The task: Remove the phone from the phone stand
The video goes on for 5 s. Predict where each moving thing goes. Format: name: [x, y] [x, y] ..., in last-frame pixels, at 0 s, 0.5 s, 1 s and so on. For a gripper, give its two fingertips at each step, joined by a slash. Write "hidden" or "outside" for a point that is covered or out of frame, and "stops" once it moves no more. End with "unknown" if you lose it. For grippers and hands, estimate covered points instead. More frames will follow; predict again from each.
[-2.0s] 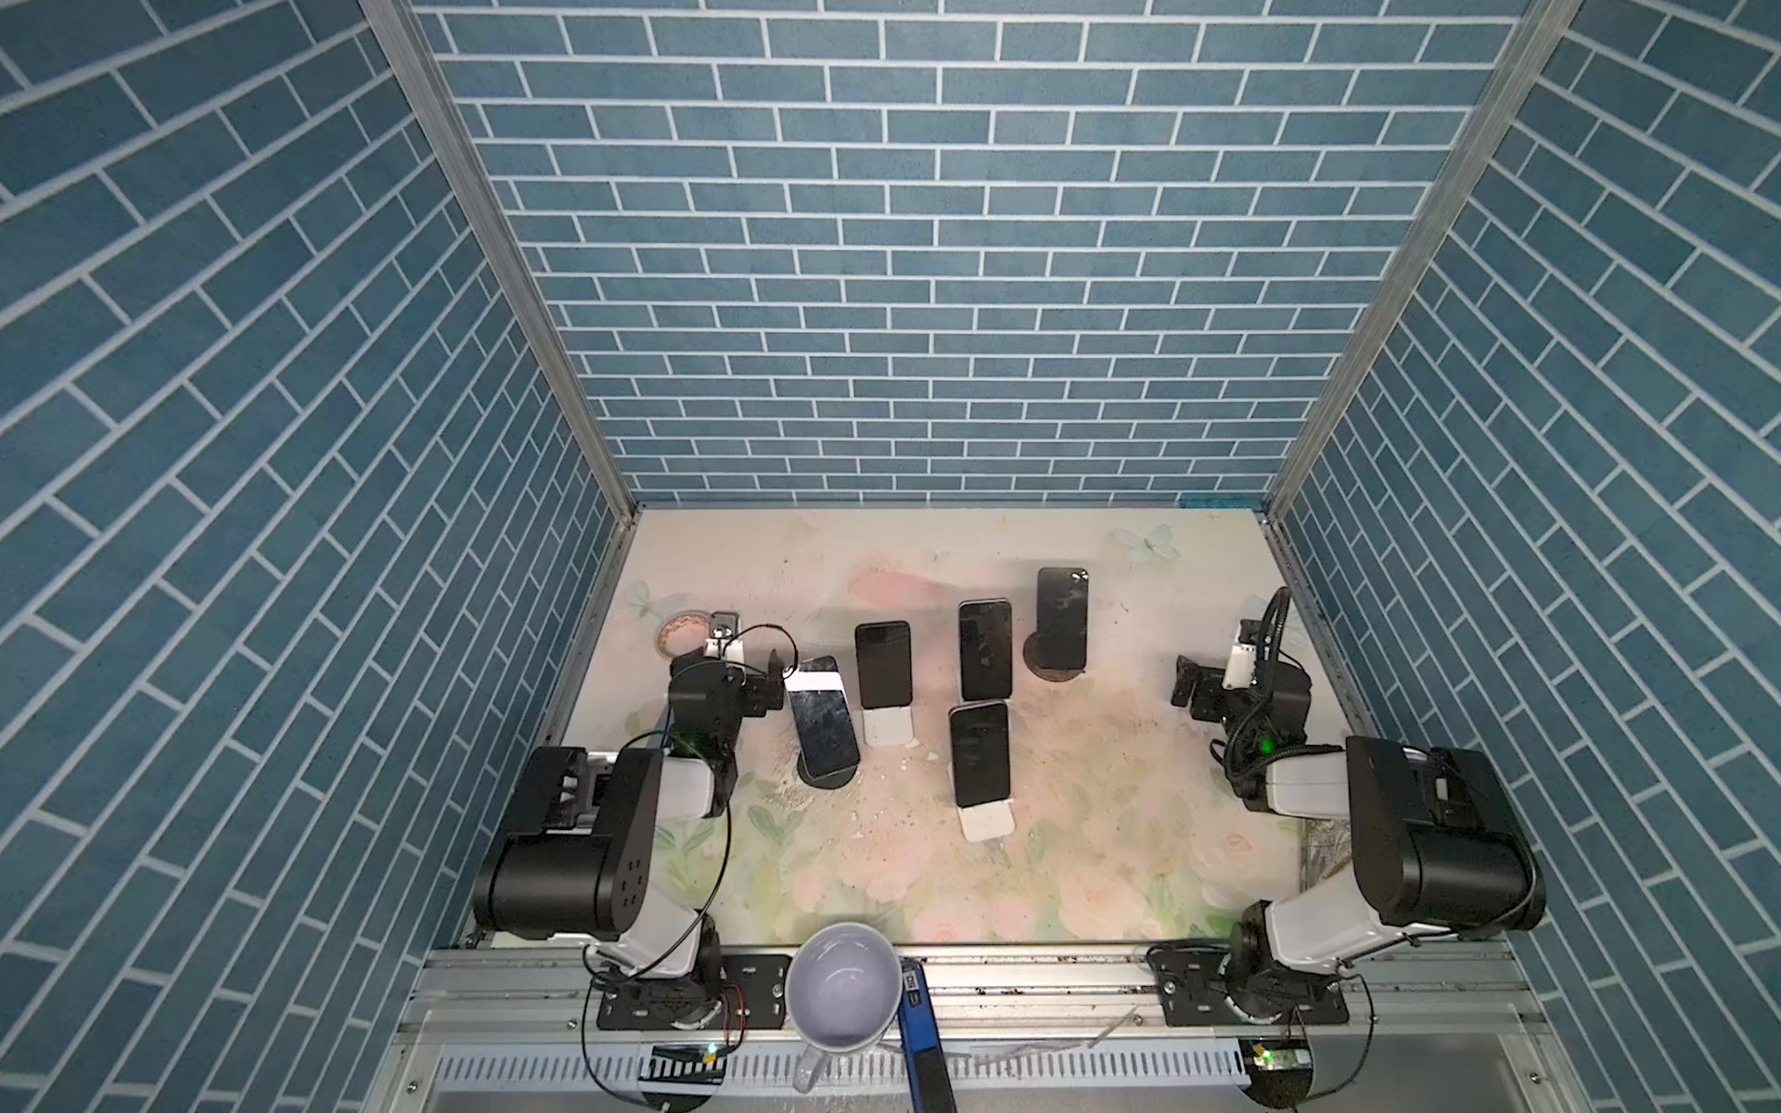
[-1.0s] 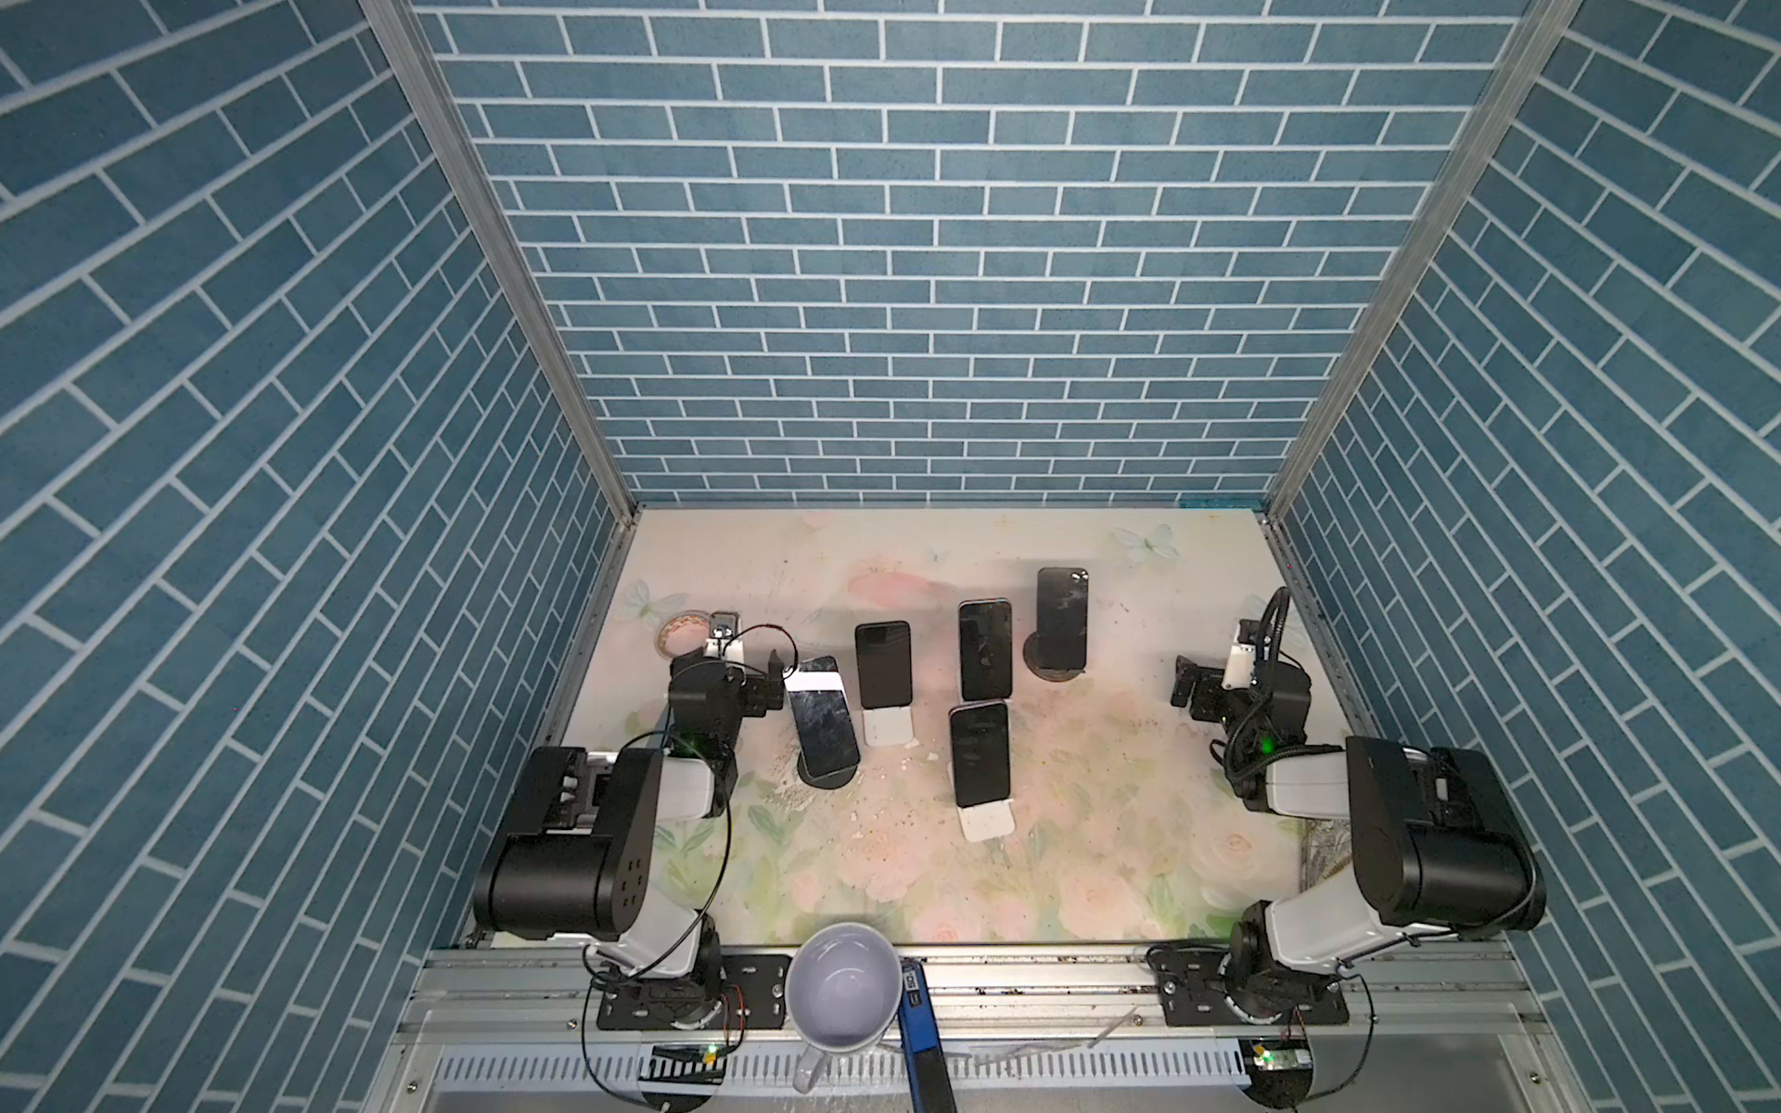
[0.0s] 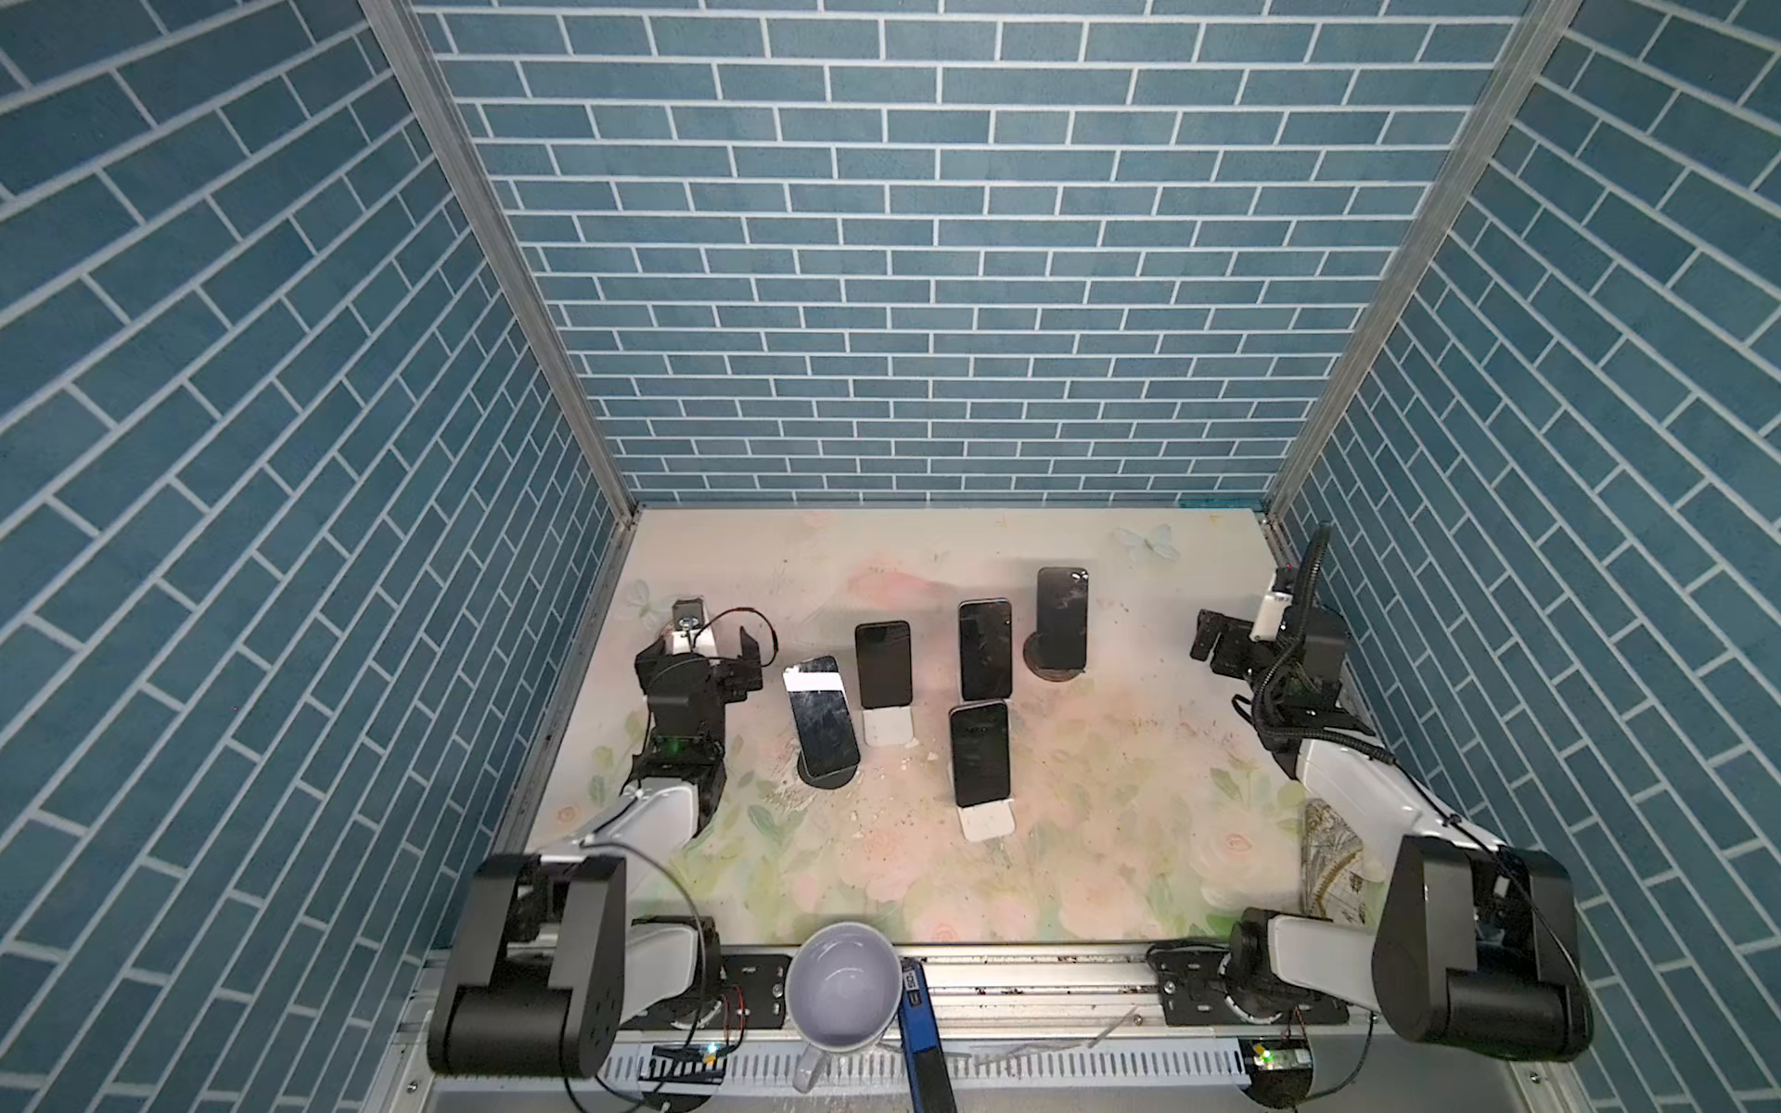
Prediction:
dark smartphone: [1063, 609] [1063, 609] [1063, 609] [1063, 609] [1063, 609] [1065, 602] [1068, 593] [1095, 584] [1152, 612] [1140, 639] [1120, 647]
robot's left gripper: [666, 639]/[741, 632] [654, 657]/[728, 631] [744, 654]/[818, 647] [775, 647]/[846, 649] [773, 647]/[843, 648] [768, 652]/[840, 652] [765, 652]/[837, 652] [766, 652]/[838, 652] [773, 652]/[843, 654] [778, 658]/[848, 663] [772, 664]/[843, 670]
robot's right gripper: [1199, 615]/[1263, 629] [1159, 609]/[1219, 630] [1082, 629]/[1140, 639] [1043, 610]/[1100, 615] [1024, 614]/[1082, 613] [1036, 614]/[1078, 614] [1038, 610]/[1081, 611] [1065, 569]/[1112, 572] [1137, 621]/[1184, 630] [1117, 658]/[1161, 664] [1095, 628]/[1137, 633]

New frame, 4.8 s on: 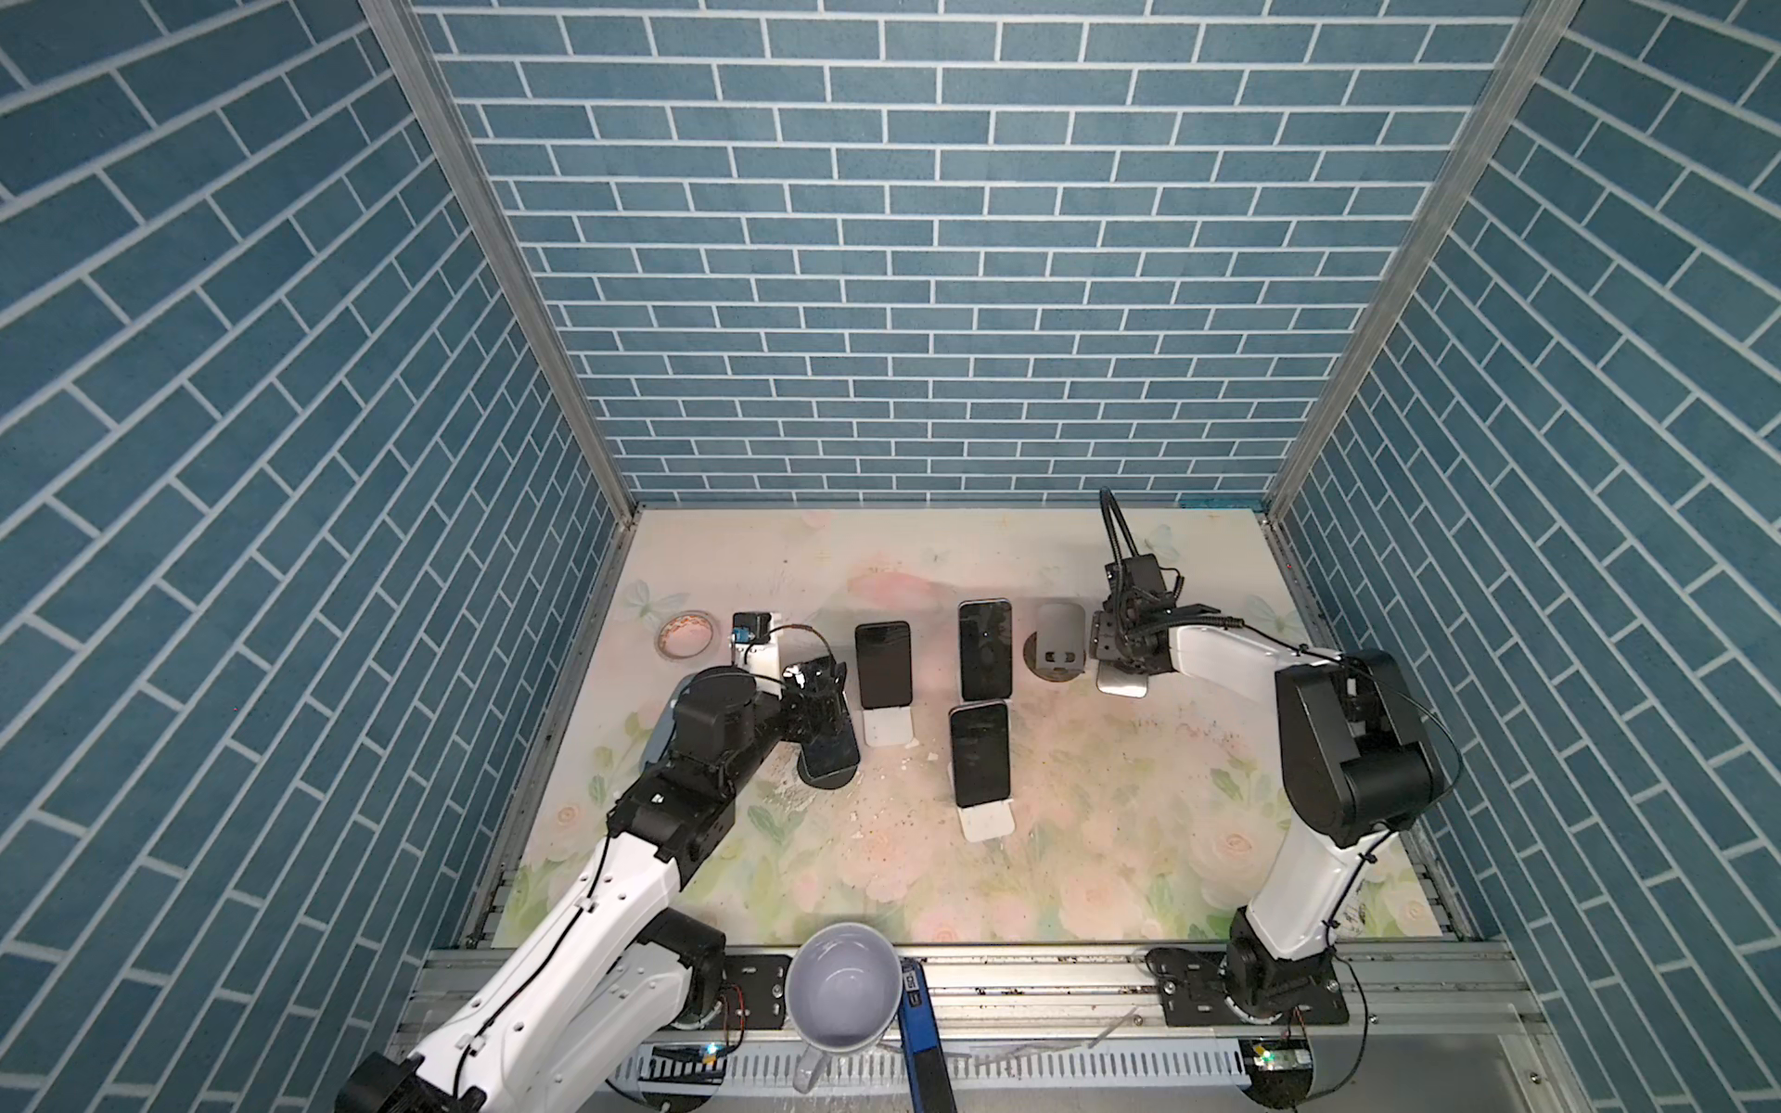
robot's right gripper: [1102, 637]/[1145, 643] [1093, 624]/[1135, 630] [1105, 636]/[1146, 644] [1106, 636]/[1146, 645] [1104, 636]/[1147, 646] [1101, 636]/[1147, 647] [1123, 588]/[1171, 602] [1095, 615]/[1146, 626] [1058, 634]/[1119, 643] [1031, 635]/[1090, 642] [1023, 627]/[1075, 632]

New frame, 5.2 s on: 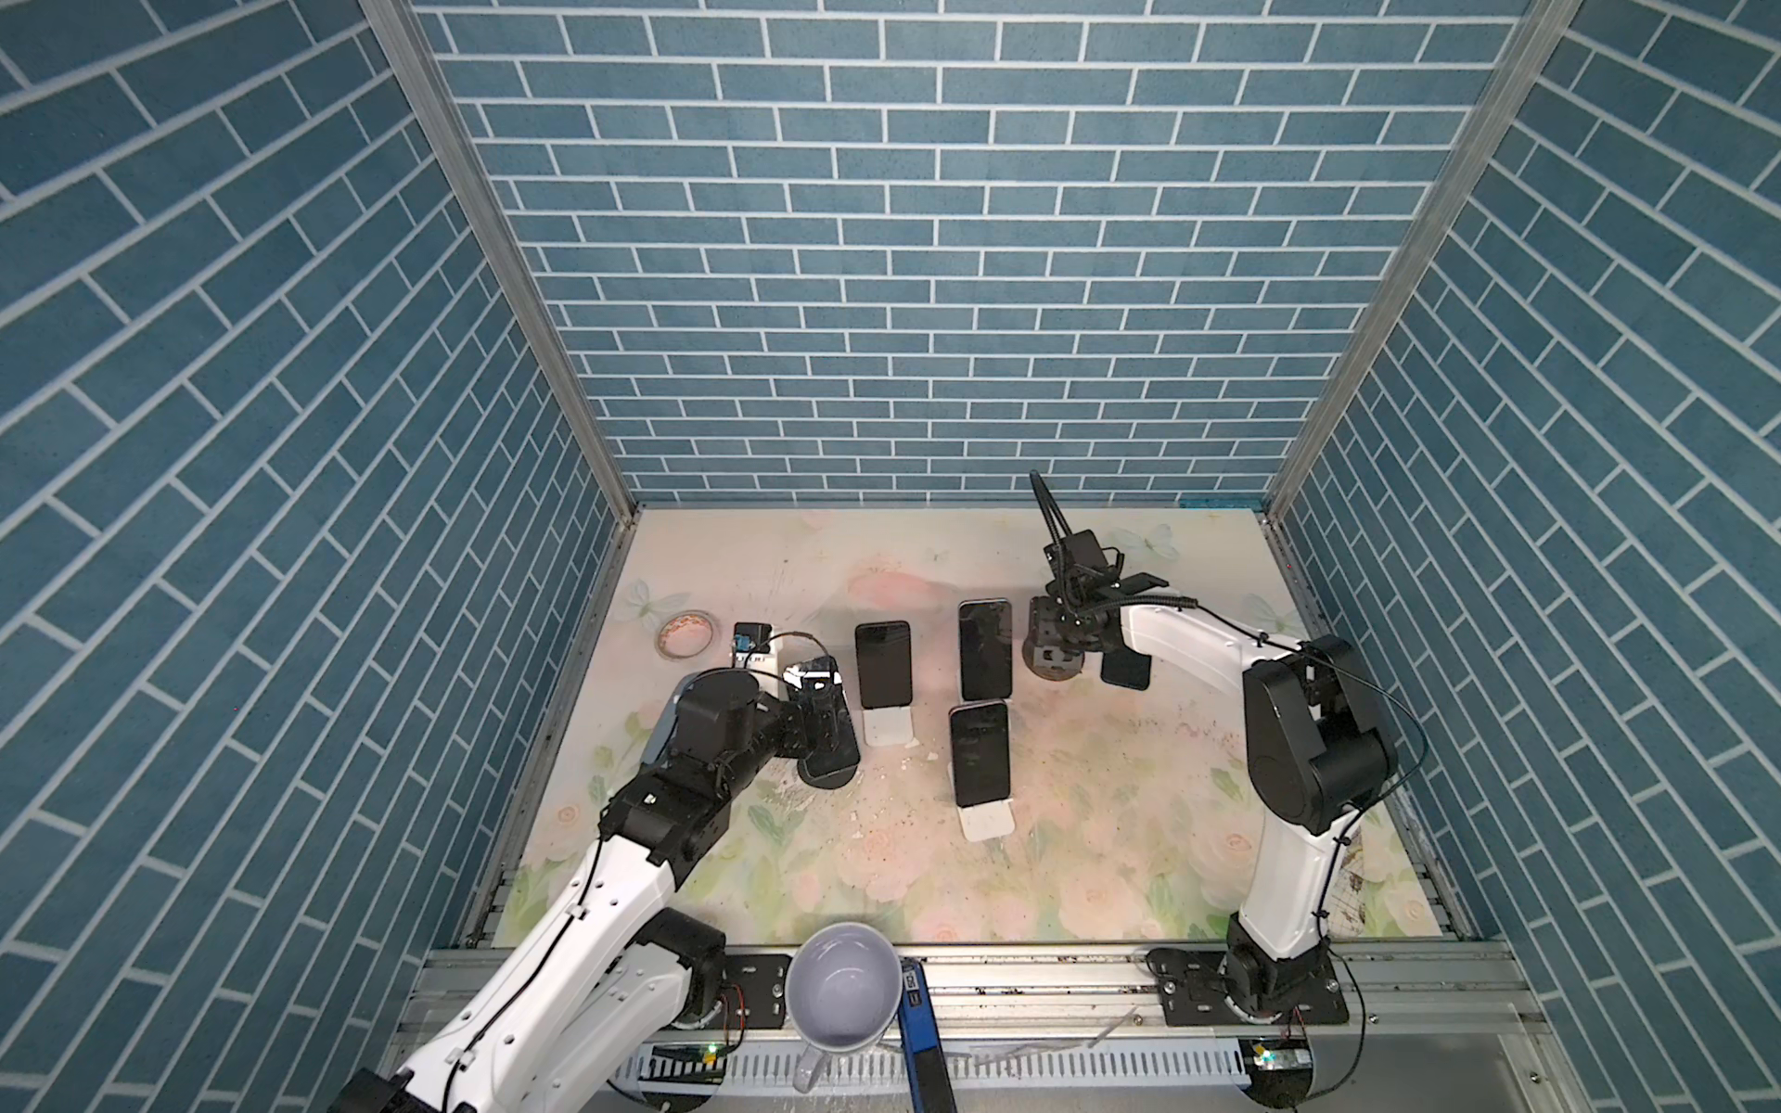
grey round-base phone stand: [1055, 640] [1058, 629] [1161, 589] [1205, 624] [1202, 646] [1202, 651] [1202, 651] [1202, 651] hidden [1202, 651] [1202, 651]
robot's left gripper: [770, 684]/[841, 689] [769, 684]/[841, 688] [769, 685]/[840, 690] [770, 683]/[841, 688] [773, 678]/[844, 683] [773, 674]/[843, 679] [773, 674]/[843, 679] [772, 682]/[842, 685] [795, 690]/[861, 695] [820, 699]/[884, 715] [807, 705]/[873, 721]
robot's right gripper: [1031, 628]/[1071, 632] [1037, 617]/[1076, 619] [1153, 569]/[1194, 583] [1188, 606]/[1228, 623] [1183, 624]/[1222, 640] [1175, 630]/[1229, 651] [1172, 602]/[1229, 623] [1111, 614]/[1169, 628] [1075, 645]/[1140, 653] [1026, 699]/[1091, 687] [957, 755]/[1021, 721]

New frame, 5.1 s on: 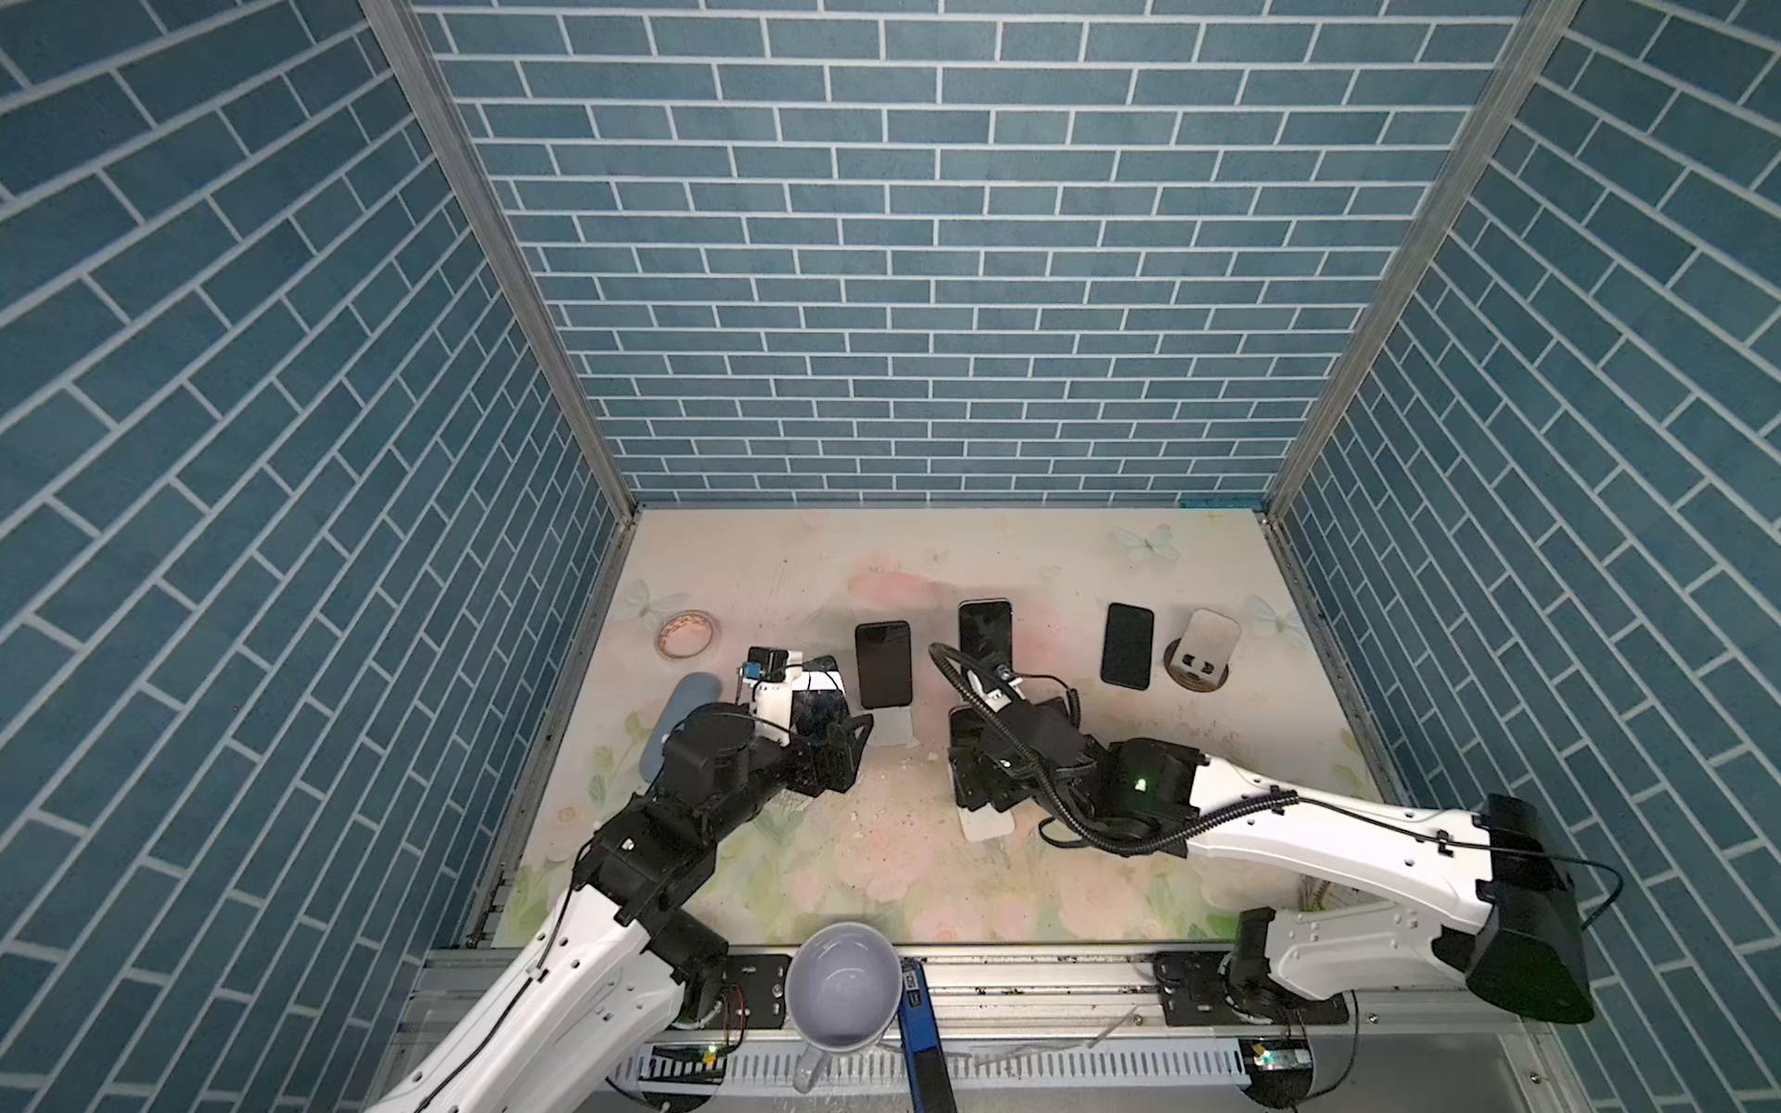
black smartphone: [980, 754] [980, 754] [980, 754] [983, 750] [1000, 729] [1060, 705] [1078, 715] [1072, 683] [1067, 658] [1068, 648] [1071, 642]
robot's right gripper: [952, 753]/[1016, 718] [947, 737]/[1014, 711] [945, 733]/[1008, 718] [948, 731]/[999, 721] [962, 714]/[1014, 706] [1045, 675]/[1098, 677] [1059, 684]/[1108, 688] [1052, 645]/[1096, 652] [1042, 618]/[1083, 626] stops

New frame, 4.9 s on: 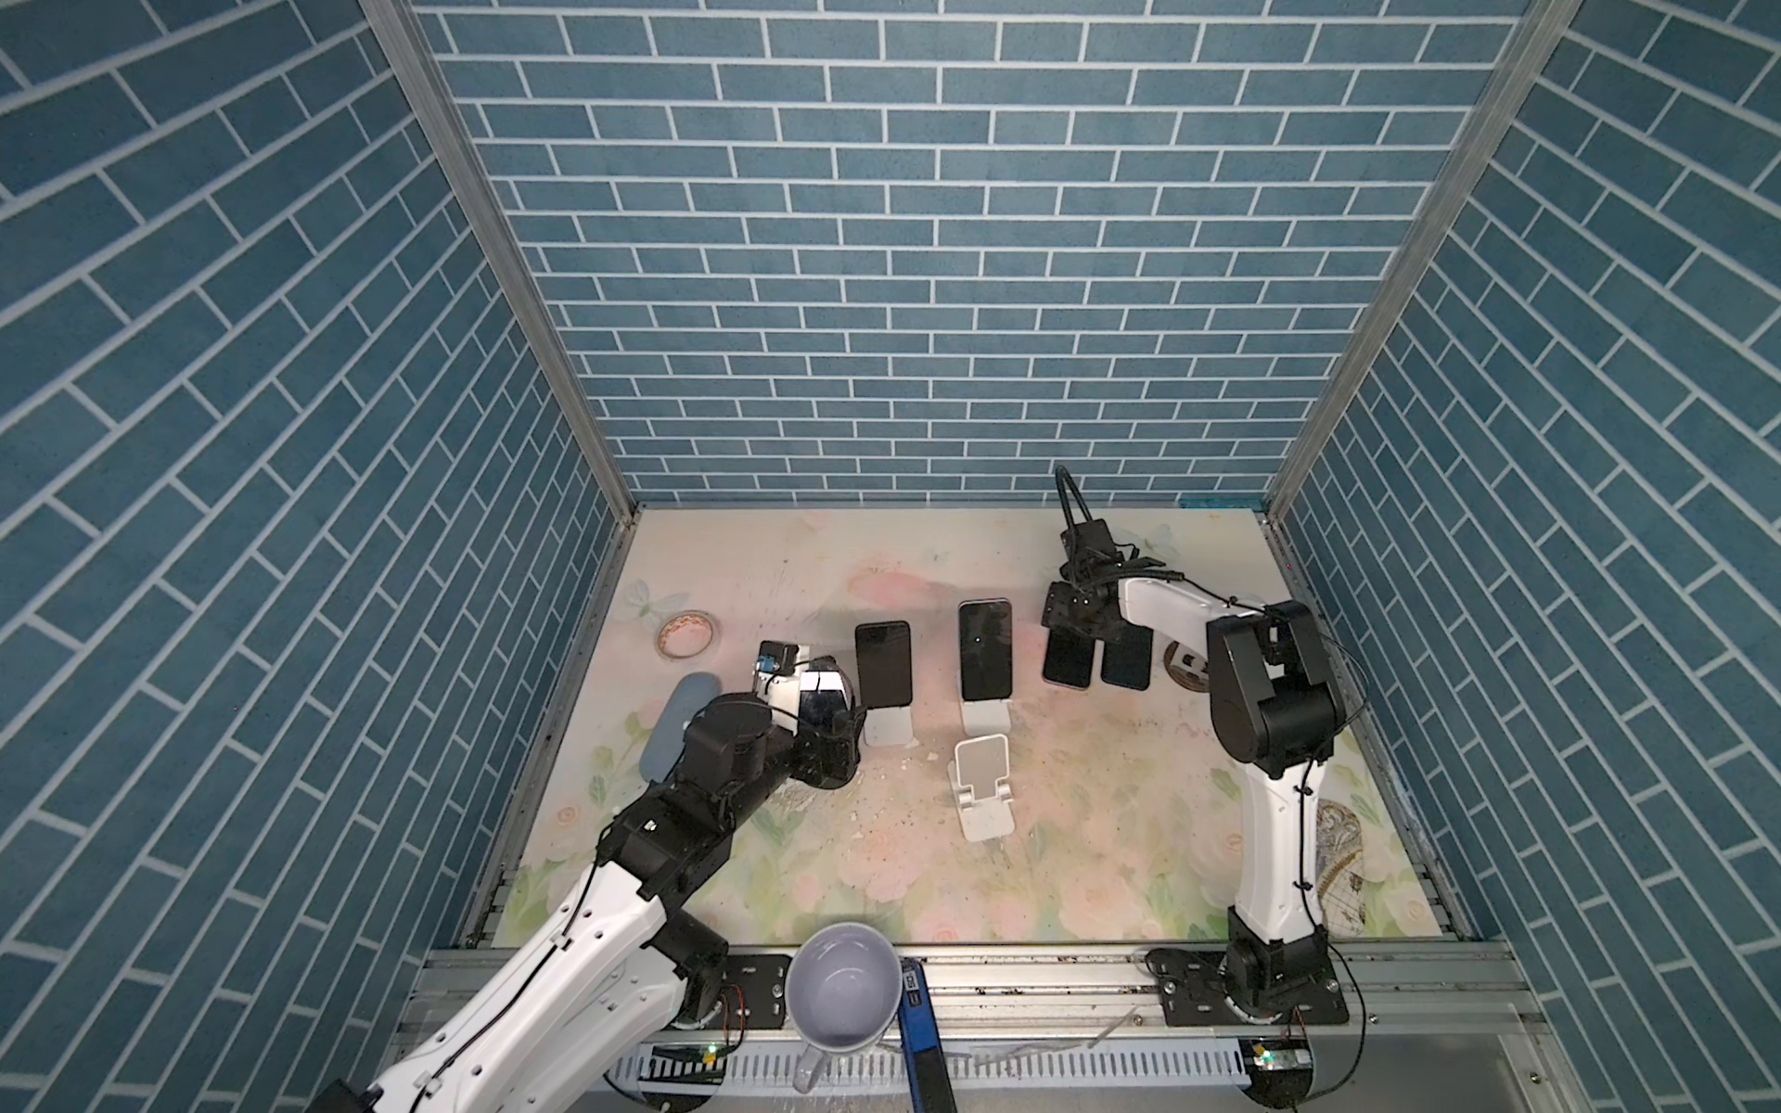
white folding phone stand: [982, 787] [982, 787] [982, 787] [982, 787] [982, 787] [982, 787] [982, 787] [982, 787] [982, 787] [1003, 777] [1093, 751]
robot's right gripper: [1051, 615]/[1090, 626] [1051, 613]/[1093, 624] [1049, 611]/[1094, 623] [1045, 604]/[1094, 616] [1057, 622]/[1109, 632] [1024, 666]/[1080, 663] [979, 717]/[1036, 699] [944, 770]/[1006, 745] [950, 766]/[995, 753] [967, 751]/[1011, 741] [1079, 719]/[1125, 724]

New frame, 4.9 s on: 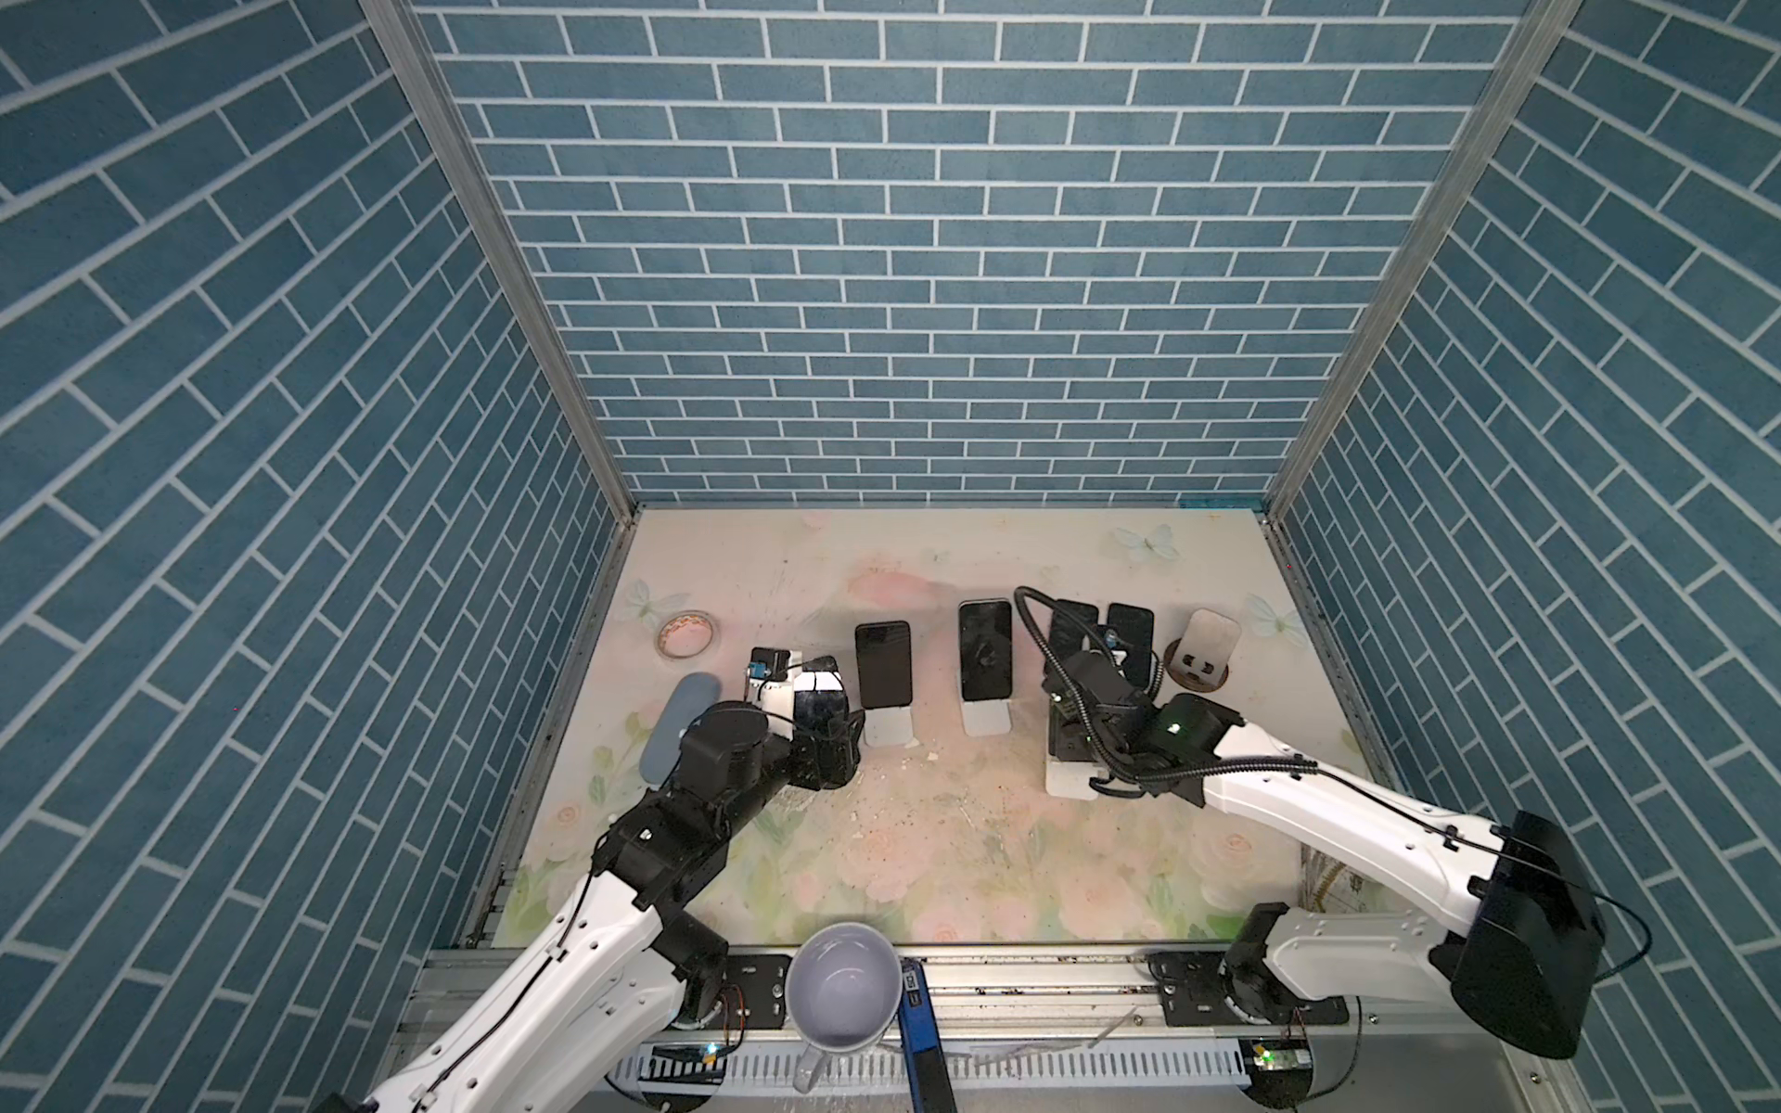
white folding phone stand: [1074, 748] [1166, 760] [1195, 755] stops
robot's left gripper: [795, 702]/[864, 715] [794, 708]/[864, 717] [792, 694]/[862, 708] [791, 699]/[861, 712] [792, 700]/[862, 714] [790, 701]/[861, 714] [790, 698]/[861, 712] [820, 691]/[893, 711] [875, 668]/[950, 690] [885, 657]/[963, 669] [814, 675]/[896, 669]
robot's right gripper: [1055, 717]/[1101, 720] [1150, 722]/[1197, 736] [1191, 711]/[1236, 729] [1196, 709]/[1246, 730] [1199, 688]/[1268, 719] [1180, 647]/[1250, 670] [1122, 648]/[1190, 659] [1102, 657]/[1168, 666] [1098, 660]/[1164, 668] [1097, 668]/[1162, 678] [1092, 673]/[1156, 682]

